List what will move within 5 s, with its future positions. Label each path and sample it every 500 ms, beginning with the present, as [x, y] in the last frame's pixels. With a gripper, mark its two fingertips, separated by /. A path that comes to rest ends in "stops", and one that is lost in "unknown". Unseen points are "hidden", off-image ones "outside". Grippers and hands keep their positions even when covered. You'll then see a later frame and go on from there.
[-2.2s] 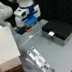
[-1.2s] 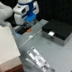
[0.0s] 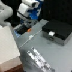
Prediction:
white spiral notebook: [3, 45] [3, 45] [3, 45] [3, 45] [3, 45] [3, 45] [3, 45] [3, 45] [5, 45] [13, 41] [23, 38]
gripper: [22, 24]/[29, 24] [20, 25]/[25, 27] [14, 25]/[18, 28] [5, 30]/[10, 32] [1, 34]/[6, 36] [3, 32]/[8, 34] [4, 32]/[8, 34] [5, 33]/[7, 34] [7, 33]/[8, 34] [16, 30]/[16, 30] [26, 27]/[26, 28]

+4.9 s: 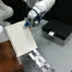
white spiral notebook: [21, 38] [29, 39] [37, 40] [40, 44] [37, 49] [36, 52] [36, 54] [36, 55] [35, 56] stops
gripper: [24, 28]/[24, 28] [33, 26]/[33, 26] [39, 29]/[38, 30] [41, 35]/[41, 35] [38, 40]/[38, 40] [36, 43]/[36, 43] [36, 45]/[36, 45] [35, 45]/[34, 46] [33, 45]/[33, 46] [35, 44]/[31, 46] [34, 42]/[29, 45]

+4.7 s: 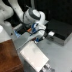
gripper: [35, 44]/[30, 46] [34, 41]/[29, 44] [32, 38]/[30, 40] [29, 33]/[30, 35] [28, 30]/[33, 29] [29, 29]/[35, 26] [27, 31]/[34, 27] [25, 30]/[32, 27] [24, 31]/[30, 27] [24, 32]/[29, 27] [23, 32]/[28, 27]

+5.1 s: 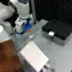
gripper: [23, 32]/[28, 28] [24, 32]/[28, 29] [27, 32]/[27, 31] [29, 34]/[29, 34] [30, 35]/[30, 35] [30, 36]/[30, 36] [30, 36]/[30, 36] [30, 36]/[30, 36] [30, 37]/[30, 37] [29, 39]/[29, 39] [29, 38]/[29, 38]

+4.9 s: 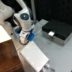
gripper: [29, 39]/[29, 39] [28, 37]/[29, 37] [29, 35]/[29, 35] [29, 33]/[29, 33] [29, 31]/[29, 31] [28, 31]/[30, 29] [27, 31]/[32, 26] [29, 29]/[34, 24] [36, 31]/[42, 23] [39, 31]/[45, 23] [44, 34]/[49, 26]

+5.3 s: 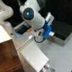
white spiral notebook: [35, 56] [35, 56] [35, 56] [35, 56] [35, 56] [35, 57] [36, 57] [36, 58] [37, 58] [37, 59] [39, 60]
black box lid with white tab: [58, 29] [58, 29] [58, 29] [58, 29] [58, 29] [58, 29] [58, 29] [58, 29] [58, 29] [58, 29] [58, 28]
gripper: [45, 34]/[50, 26] [48, 36]/[53, 28] [49, 37]/[53, 29] [48, 38]/[52, 29] [48, 38]/[50, 30] [49, 37]/[51, 29] [50, 37]/[52, 29] [51, 38]/[53, 30] [51, 35]/[52, 32] [52, 33]/[52, 32] [52, 30]/[52, 29]

